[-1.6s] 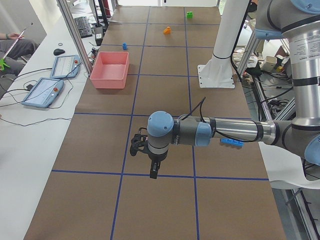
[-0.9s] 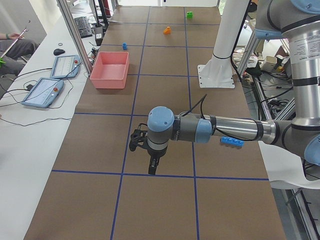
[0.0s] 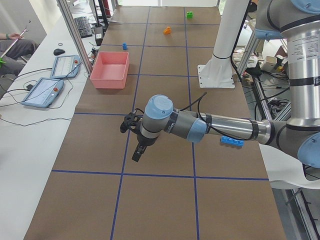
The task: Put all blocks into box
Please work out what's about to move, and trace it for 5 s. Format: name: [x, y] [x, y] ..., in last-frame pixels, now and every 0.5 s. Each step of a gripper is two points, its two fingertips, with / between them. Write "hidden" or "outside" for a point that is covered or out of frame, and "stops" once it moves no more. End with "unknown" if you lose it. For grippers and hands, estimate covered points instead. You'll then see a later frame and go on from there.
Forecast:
orange block: [167, 31] [167, 31] [167, 31] [167, 31] [167, 30] [163, 30] [159, 30] [155, 30] [143, 36] [129, 43] [115, 50]
robot's left gripper: [137, 159]/[145, 144] [127, 154]/[138, 139] stops
robot's right gripper: outside [157, 3]/outside [161, 19]/[159, 16] [168, 28]/[166, 23] [170, 31]/[168, 26] [170, 32]/[168, 29] [169, 32]/[168, 31] [160, 32]/[159, 30] [142, 34]/[142, 32] [122, 45]/[123, 43] [114, 53]/[116, 51]

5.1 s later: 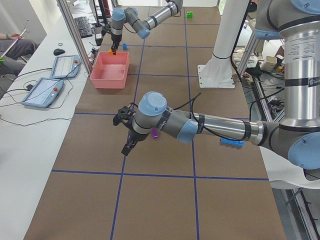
orange block: [112, 52] [115, 58] [119, 65] stops
purple block: [154, 132] [154, 132] [154, 132] [154, 132] [154, 132] [154, 132] [152, 125] [144, 104] [136, 82] [129, 66] [123, 69]
robot's left gripper: [126, 152]/[137, 138] [127, 150]/[138, 136] [130, 137]/[143, 126] [138, 130]/[151, 122] [145, 130]/[158, 124] [145, 130]/[157, 125] [145, 132]/[156, 127] [148, 125]/[153, 123] [144, 93]/[146, 89] [122, 64]/[123, 59] [110, 60]/[110, 56]
robot's right gripper: [115, 55]/[116, 52] [114, 57]/[118, 50] [118, 49]/[121, 42] [132, 33]/[133, 26] [144, 20]/[144, 14] [148, 15]/[148, 10] [148, 15]/[147, 10] [148, 15]/[147, 10] [148, 15]/[147, 10] [147, 16]/[146, 11] [143, 19]/[142, 14]

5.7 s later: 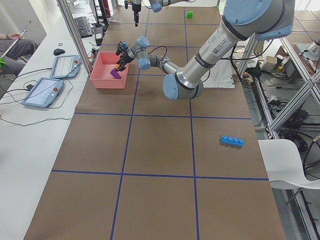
small blue block: [125, 47] [125, 47] [125, 47] [125, 47] [124, 46] [122, 44] [114, 44] [109, 49] [106, 60] [105, 65] [105, 65]
robot's left gripper: [117, 71]/[118, 65] [118, 71]/[121, 62] [123, 79]/[128, 70] [127, 83]/[133, 74] [127, 83]/[134, 74] [128, 83]/[134, 74] [128, 83]/[134, 74] [128, 83]/[134, 74] [129, 84]/[135, 75] [137, 90]/[143, 81] [151, 109]/[157, 98]
robot's right gripper: [137, 27]/[136, 22] [132, 30]/[131, 25] [125, 37]/[125, 31] [124, 45]/[125, 40] [125, 50]/[126, 45] [123, 47]/[124, 45] [115, 44]/[116, 42] [109, 49]/[111, 47] [110, 50]/[115, 46] [117, 43]/[121, 37] [124, 36]/[127, 30]

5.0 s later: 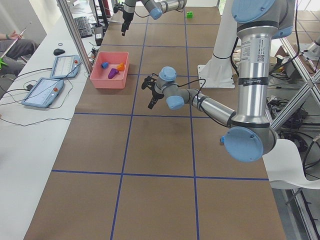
long blue block: [232, 142] [232, 142] [232, 142] hidden hidden hidden hidden hidden hidden hidden [200, 108]
robot's left gripper: [150, 107]/[156, 97] [171, 127]/[176, 116] [195, 134]/[197, 122] [211, 138]/[212, 127] [219, 139]/[220, 129] [223, 141]/[225, 131] [225, 143]/[228, 134] [226, 143]/[228, 138] [226, 142]/[227, 139] [218, 128]/[219, 124] [195, 108]/[196, 104]
robot's right gripper: [123, 36]/[127, 31] [128, 31]/[130, 26] [127, 30]/[130, 24] [127, 29]/[130, 24] [127, 29]/[129, 23] [127, 28]/[129, 23] [127, 28]/[129, 22] [127, 28]/[129, 22] [127, 28]/[129, 22] [127, 26]/[129, 21] [129, 21]/[131, 16]

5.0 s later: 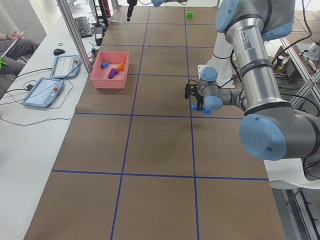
long blue block: [202, 109] [180, 91] [158, 77] [137, 65] [118, 60] [109, 63] [110, 73] hidden hidden hidden hidden
robot's left gripper: [197, 109]/[197, 105] [176, 91]/[176, 87] [153, 74]/[153, 70] [132, 64]/[133, 60] [112, 58]/[113, 54] [103, 59]/[104, 56] [107, 58]/[109, 50] [116, 61]/[120, 52] [118, 61]/[122, 52] [119, 60]/[123, 51] [120, 58]/[124, 48]
robot's right gripper: [129, 22]/[131, 16] [136, 14]/[136, 9] [142, 8]/[142, 2] [153, 3]/outside [161, 2]/outside [171, 4]/outside [181, 2]/outside [191, 6]/[190, 2] [193, 10]/[192, 6] [190, 10]/[189, 7] [187, 12]/[185, 9]

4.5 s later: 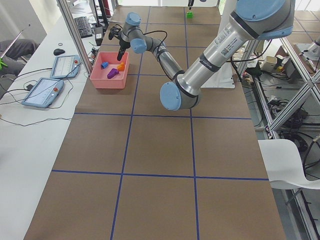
green block: [190, 15] [190, 15] [190, 15] [190, 15] [190, 15] [190, 15] [186, 13] [182, 11] [178, 9] [165, 8] [148, 6]
robot's left gripper: [119, 60]/[123, 51] [120, 58]/[124, 48] [121, 55]/[125, 45] [121, 54]/[126, 44] [122, 54]/[126, 44] [122, 54]/[127, 44] [122, 53]/[127, 43] [123, 53]/[128, 43] [133, 60]/[138, 50] [141, 80]/[148, 70] [135, 101]/[144, 92]
robot's right gripper: [190, 10]/[189, 7] [187, 12]/[185, 9] [190, 14]/[188, 10] [192, 15]/[189, 11] [191, 15]/[189, 12] [190, 15]/[188, 13] [189, 16]/[188, 14] [189, 16]/[187, 14] [180, 12]/[179, 11] [164, 4]/[163, 3] [146, 1]/outside

